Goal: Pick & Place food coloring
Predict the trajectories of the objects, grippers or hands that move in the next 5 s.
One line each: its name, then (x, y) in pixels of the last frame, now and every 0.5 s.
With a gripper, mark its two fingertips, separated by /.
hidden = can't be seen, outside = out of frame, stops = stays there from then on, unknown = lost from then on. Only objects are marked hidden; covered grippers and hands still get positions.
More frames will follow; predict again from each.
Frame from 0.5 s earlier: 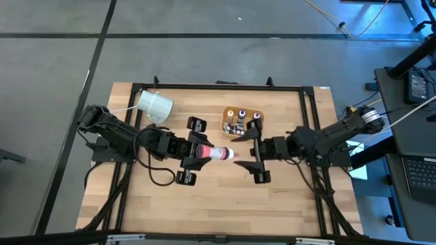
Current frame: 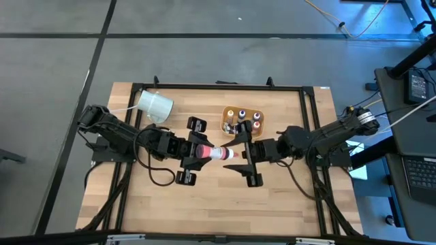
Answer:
pink food coloring bottle: (215, 152) (217, 150) (218, 147) (239, 132) (251, 115) (249, 114) hidden hidden hidden hidden (247, 117)
robot's left gripper: (212, 146)/(210, 158) (212, 145)/(210, 157) (218, 138)/(216, 155) (226, 140)/(228, 153) (221, 144)/(224, 155) (221, 144)/(224, 156) stops
robot's right gripper: (225, 165)/(222, 146) (222, 158)/(221, 149) (224, 152)/(224, 143) (247, 133)/(247, 126) (263, 123)/(264, 118) (260, 127)/(260, 121) (254, 124)/(254, 119) (254, 120)/(254, 115) (253, 120)/(253, 115) (254, 118)/(254, 111) (256, 115)/(256, 108)

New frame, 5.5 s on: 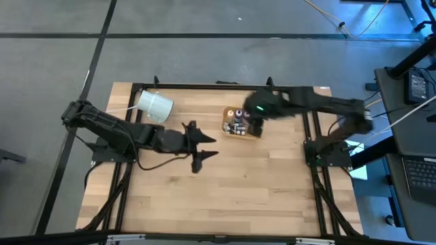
robot's left gripper: (217, 143)/(219, 154) (193, 131)/(193, 140) (182, 132)/(181, 141) (180, 131)/(178, 140) (177, 125)/(174, 133) (172, 127)/(169, 135) stops
robot's right gripper: (246, 117)/(248, 110) (267, 146)/(267, 138) (275, 160)/(272, 152) (282, 162)/(278, 155) (286, 159)/(282, 152) (283, 158)/(279, 150) (280, 159)/(277, 151) stops

